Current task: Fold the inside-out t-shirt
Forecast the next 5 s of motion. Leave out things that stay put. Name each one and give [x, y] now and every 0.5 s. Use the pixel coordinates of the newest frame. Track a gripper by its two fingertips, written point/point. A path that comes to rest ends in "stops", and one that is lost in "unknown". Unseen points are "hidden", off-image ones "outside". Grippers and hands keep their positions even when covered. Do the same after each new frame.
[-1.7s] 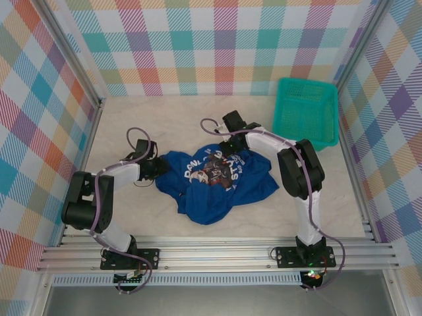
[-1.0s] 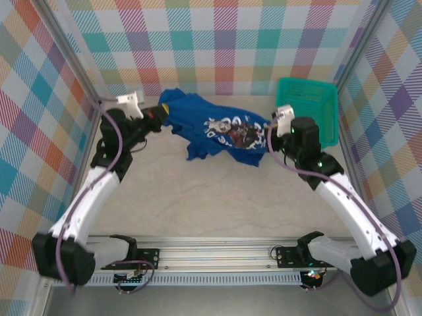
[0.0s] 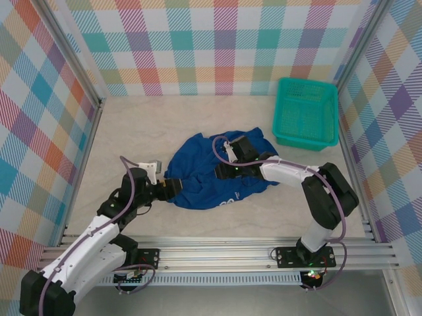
robot's left gripper: [167, 183]/[180, 183] [179, 188]/[192, 189] [181, 190]/[193, 190] [186, 195]/[187, 195] [185, 179]/[193, 179] [193, 183]/[202, 186] [203, 172]/[203, 172] [204, 173]/[204, 173] [184, 167]/[193, 169] [189, 171]/[195, 174] [202, 179]/[208, 182]
robot's right gripper: [218, 172]/[229, 168] [232, 193]/[239, 192] [210, 187]/[220, 182] [204, 188]/[204, 188] [212, 173]/[212, 173] [211, 171]/[211, 171] [224, 174]/[231, 169] [208, 180]/[217, 169] [208, 166]/[208, 166] stops

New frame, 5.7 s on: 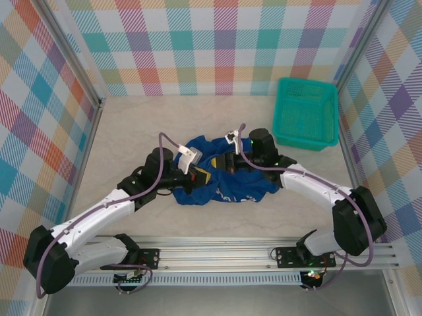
robot's left gripper: [210, 176]/[210, 176] [210, 162]/[210, 162] [212, 162]/[212, 162] [200, 165]/[206, 166] [198, 169]/[209, 169] [212, 162]/[212, 162] [202, 160]/[205, 160] [215, 174]/[226, 178] [226, 184]/[230, 186] [227, 184]/[227, 184] [200, 171]/[200, 171]
robot's right gripper: [212, 161]/[213, 161] [219, 175]/[227, 168] [210, 172]/[211, 172] [217, 169]/[217, 169] [216, 171]/[216, 171] [218, 175]/[218, 175] [225, 186]/[228, 184] [240, 178]/[252, 176] [240, 183]/[251, 183] [240, 181]/[240, 181] [236, 157]/[237, 157]

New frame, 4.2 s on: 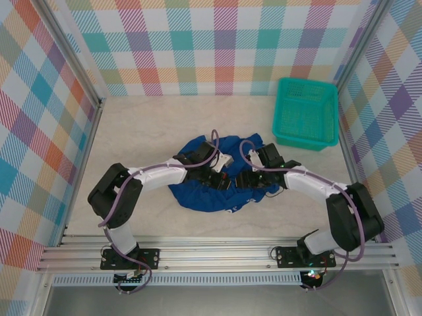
robot's left gripper: [228, 186]/[228, 186] [217, 180]/[217, 180] [192, 177]/[199, 179] [211, 170]/[222, 175] [217, 167]/[220, 168] [215, 169]/[215, 169] [216, 174]/[216, 174] [215, 174]/[216, 174] [201, 168]/[201, 168] [174, 182]/[186, 183] [185, 184]/[198, 185]
robot's right gripper: [238, 182]/[248, 182] [240, 169]/[240, 169] [231, 160]/[231, 160] [225, 166]/[225, 166] [226, 164]/[226, 164] [235, 159]/[237, 158] [231, 180]/[237, 172] [231, 188]/[236, 181] [224, 181]/[224, 181] [198, 182]/[198, 182] [197, 177]/[197, 177]

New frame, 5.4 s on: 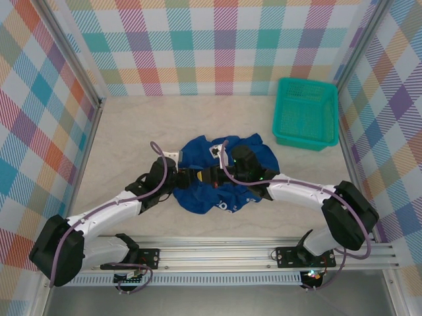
robot's left gripper: [183, 172]/[191, 172] [187, 171]/[187, 171] [194, 175]/[194, 175] [198, 178]/[204, 178] [193, 181]/[202, 181] [198, 180]/[208, 180] [198, 175]/[198, 175] [206, 176]/[206, 176] [196, 182]/[205, 184] [182, 186]/[198, 188] [194, 196]/[209, 199]
robot's right gripper: [198, 175]/[199, 175] [209, 172]/[209, 172] [221, 163]/[221, 163] [214, 168]/[214, 168] [217, 165]/[217, 165] [215, 166]/[215, 166] [222, 164]/[222, 164] [226, 168]/[226, 168] [223, 171]/[223, 171] [217, 171]/[217, 171] [217, 167]/[218, 167]

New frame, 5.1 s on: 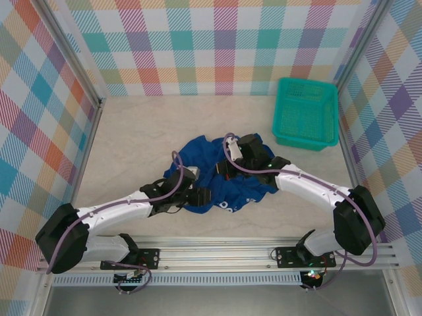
blue t-shirt: [224, 173] [224, 173] [224, 173] [224, 173] [224, 173] [219, 171] [212, 167] [206, 165] [200, 163] [195, 162] [194, 167]
robot's left gripper: [195, 193]/[207, 195] [196, 183]/[210, 189] [204, 185]/[213, 191] [202, 172]/[211, 177] [204, 167]/[204, 167] [187, 153]/[187, 153] [145, 140]/[145, 140] [135, 142]/[135, 142] [126, 143]/[126, 143] [115, 125]/[115, 125] [121, 143]/[121, 143]
robot's right gripper: [218, 167]/[218, 167] [223, 151]/[223, 151] [223, 150]/[223, 150] [222, 151]/[222, 151] [222, 150]/[222, 150] [220, 148]/[226, 148] [250, 163]/[263, 162] [248, 181]/[258, 183] [261, 171]/[261, 171] [263, 152]/[263, 152] [248, 187]/[258, 187]

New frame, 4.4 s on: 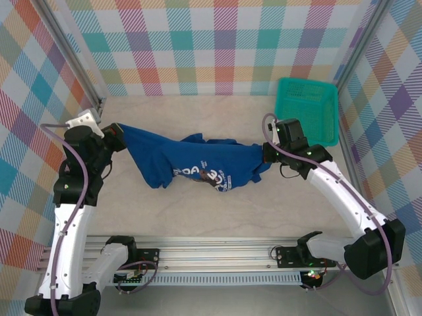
blue t-shirt: [195, 161] [194, 166] [193, 171] [193, 171] [193, 171] [193, 171] [193, 171] [193, 171] [193, 171] [193, 171] [193, 164]
robot's left gripper: [115, 126]/[115, 126] [120, 141]/[120, 141] [122, 144]/[122, 144] stops
robot's right gripper: [266, 149]/[266, 149] [247, 191]/[257, 191] [248, 177]/[260, 180] [245, 167]/[250, 169] [246, 169]/[251, 170] [248, 178]/[253, 179] [245, 179]/[252, 180] [251, 182]/[252, 181] [259, 167]/[259, 167] [249, 175]/[252, 175] [249, 170]/[252, 170]

